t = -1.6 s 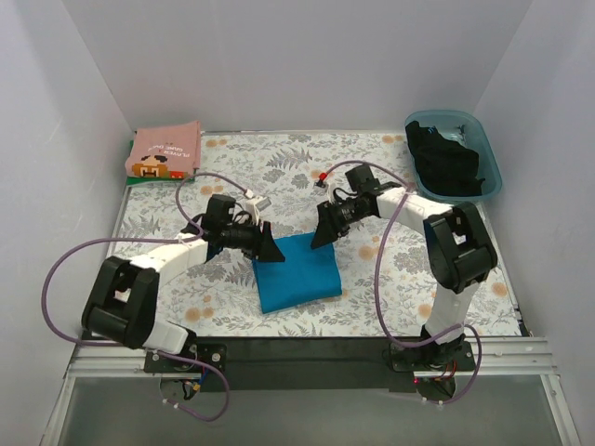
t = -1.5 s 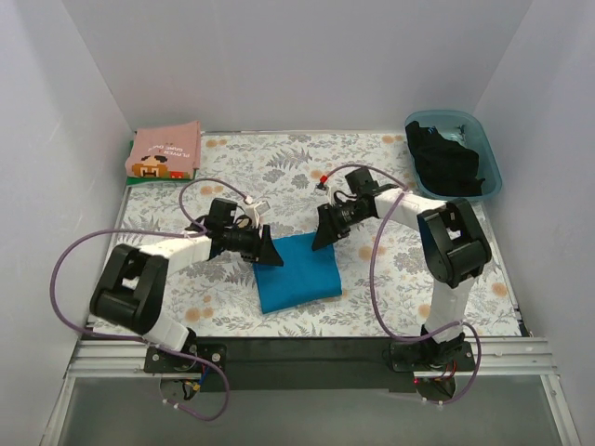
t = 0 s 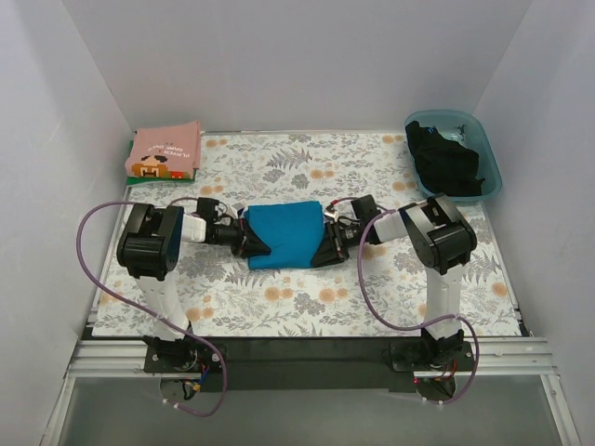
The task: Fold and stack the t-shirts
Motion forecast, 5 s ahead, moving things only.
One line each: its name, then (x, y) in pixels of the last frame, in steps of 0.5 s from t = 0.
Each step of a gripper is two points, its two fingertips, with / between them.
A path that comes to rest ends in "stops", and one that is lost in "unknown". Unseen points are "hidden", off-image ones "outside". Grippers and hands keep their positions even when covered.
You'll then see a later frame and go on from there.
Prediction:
robot's left gripper: (272, 246)/(272, 244) (287, 251)/(287, 250) (274, 260)/(274, 260) (276, 213)/(276, 211) (261, 207)/(261, 203) (206, 178)/(208, 156) (182, 202)/(184, 175) (189, 224)/(190, 195) (218, 248)/(217, 220) (244, 239)/(241, 210) (261, 225)/(260, 204)
robot's right gripper: (311, 263)/(314, 265) (297, 242)/(298, 242) (292, 264)/(293, 264) (300, 190)/(301, 190) (309, 203)/(311, 204) (290, 184)/(300, 177) (250, 269)/(254, 251) (253, 262)/(255, 254) (259, 248)/(259, 248) (257, 242)/(257, 242) (249, 233)/(249, 233)

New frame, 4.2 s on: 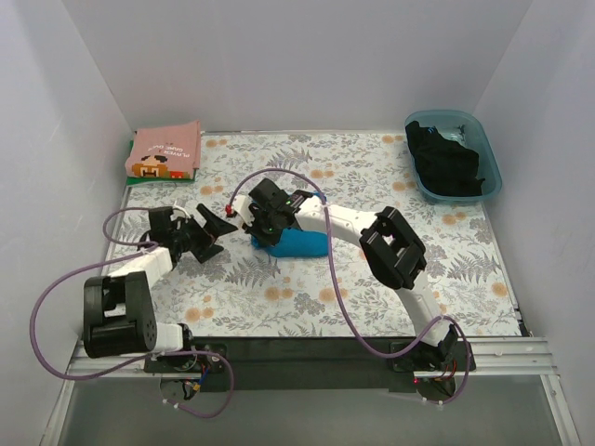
folded blue t-shirt: (291, 230) (287, 232) (283, 233) (265, 209) (242, 179) (220, 148) (214, 143) (211, 137) (199, 137) (186, 137) (180, 137)
robot's left gripper: (230, 246)/(230, 217) (249, 235)/(247, 207) (262, 223)/(261, 204) (261, 210)/(261, 209) (236, 166)/(236, 166) (213, 121)/(214, 121) (211, 117)/(212, 116) (211, 113)/(211, 112) (198, 111)/(198, 110) (176, 112)/(177, 111) (161, 113)/(161, 113)
robot's right gripper: (260, 244)/(260, 244) (255, 241)/(255, 241) (249, 232)/(249, 232) (248, 231)/(251, 227) (292, 197)/(310, 179) (306, 209)/(324, 192) (305, 209)/(323, 192) (305, 212)/(323, 195) (305, 212)/(323, 195) (304, 213)/(322, 197) (302, 219)/(318, 202)

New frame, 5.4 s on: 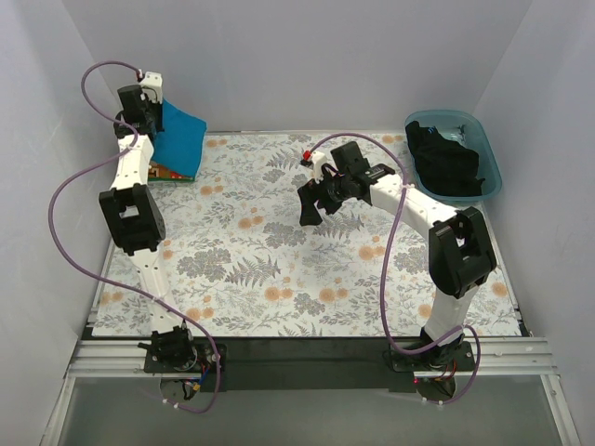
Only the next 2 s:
folded blue t-shirt: (178, 140) (173, 146) (169, 148) stops
robot's left gripper: (160, 118)/(160, 118) (152, 131)/(152, 131) (132, 128)/(149, 119) (126, 114)/(148, 99) (183, 175)/(199, 153)
robot's right gripper: (300, 221)/(317, 206) (300, 222)/(317, 207) (300, 222)/(317, 206) (332, 192)/(352, 178) (373, 216)/(397, 204)

